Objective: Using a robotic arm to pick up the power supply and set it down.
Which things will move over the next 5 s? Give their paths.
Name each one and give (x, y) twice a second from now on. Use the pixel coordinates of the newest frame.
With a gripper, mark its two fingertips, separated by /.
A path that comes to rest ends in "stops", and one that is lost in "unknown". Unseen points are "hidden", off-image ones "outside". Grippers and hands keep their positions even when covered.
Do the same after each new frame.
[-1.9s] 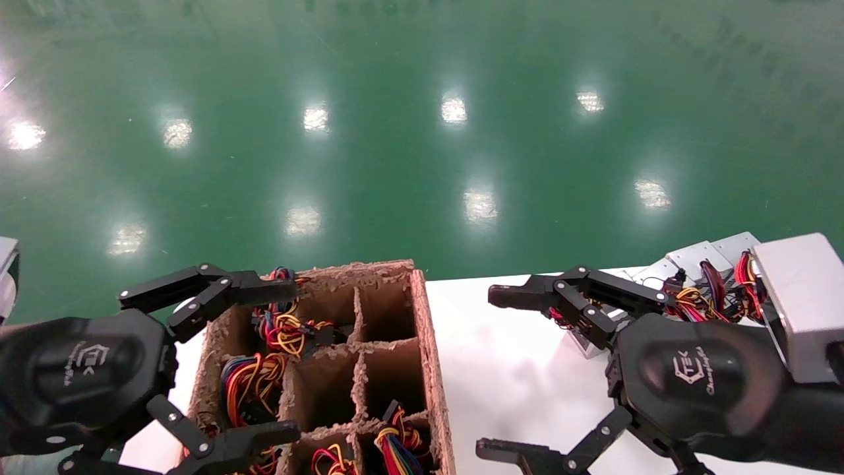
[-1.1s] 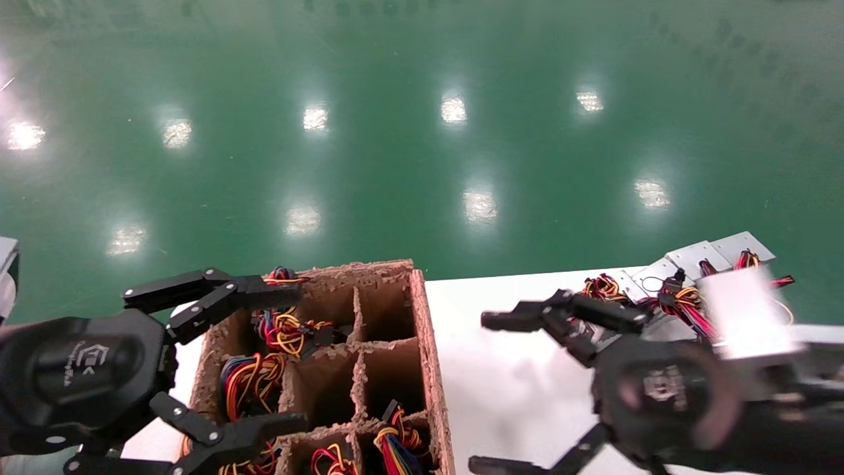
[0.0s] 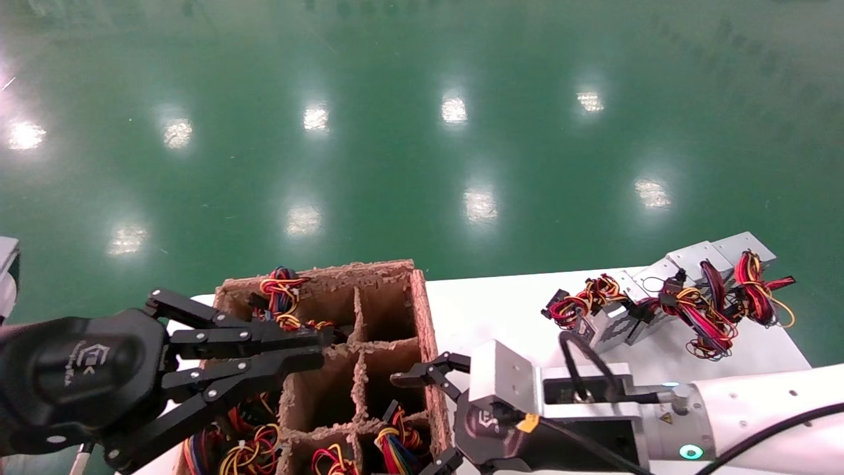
grey power supply with coloured cables: (398, 457) (398, 457) (398, 459) (385, 459) (368, 459) (438, 354) (641, 214) (800, 204) (822, 254) (814, 310) (804, 350)
robot's right gripper: outside/(410, 412) outside/(403, 426) (390, 467)/(395, 436) (384, 455)/(387, 441) (364, 421)/(366, 406) (475, 179)/(473, 169) outside outside outside outside outside

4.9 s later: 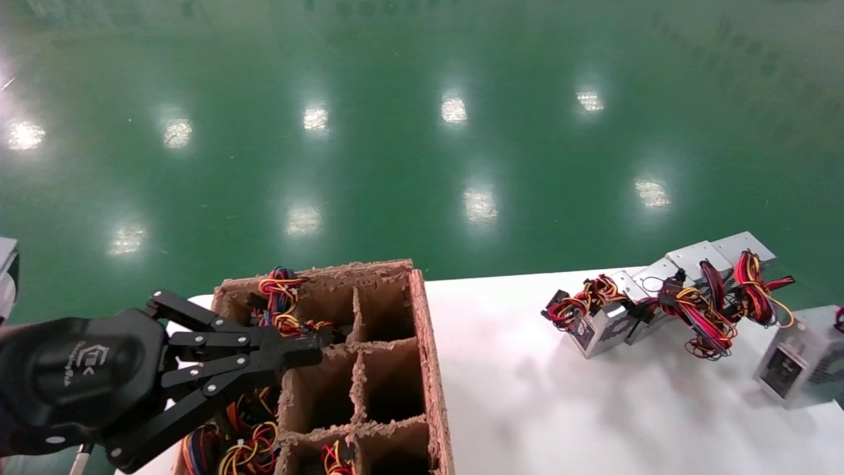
grey power supply with coloured cables: (808, 355) (786, 332) (782, 327) (782, 327) (783, 328) (785, 330) (786, 331) (786, 331) (786, 331) hidden hidden
robot's left gripper: (323, 356)/(323, 349) (323, 356)/(323, 349) (323, 356)/(323, 349) (323, 356)/(323, 349) (323, 356)/(323, 349) (323, 356)/(323, 349) (323, 356)/(323, 349) (323, 357)/(322, 348) (322, 372)/(320, 334) (312, 404)/(309, 310) (300, 427)/(298, 297)
robot's right gripper: outside outside outside outside outside outside (783, 175)/(824, 170) (671, 188)/(703, 161) (573, 280)/(593, 214) (513, 447)/(515, 327) (509, 474)/(508, 346)

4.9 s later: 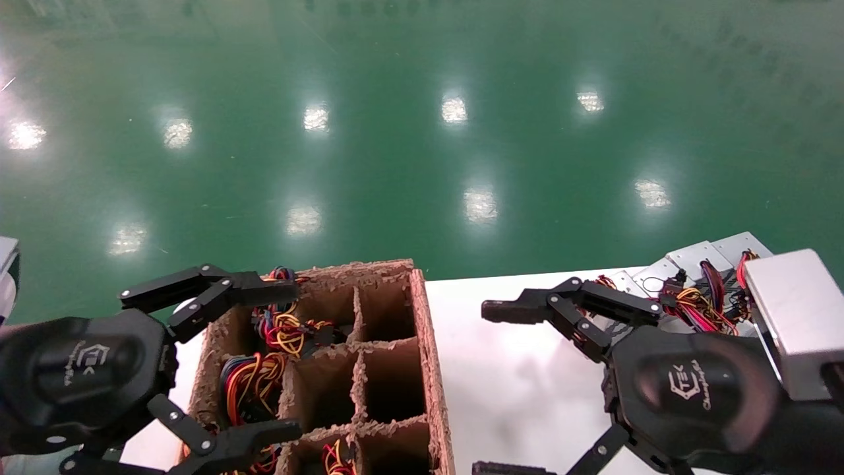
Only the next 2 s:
robot's right gripper: outside/(507, 349) (510, 461)/(511, 337) (511, 456)/(513, 333) stops

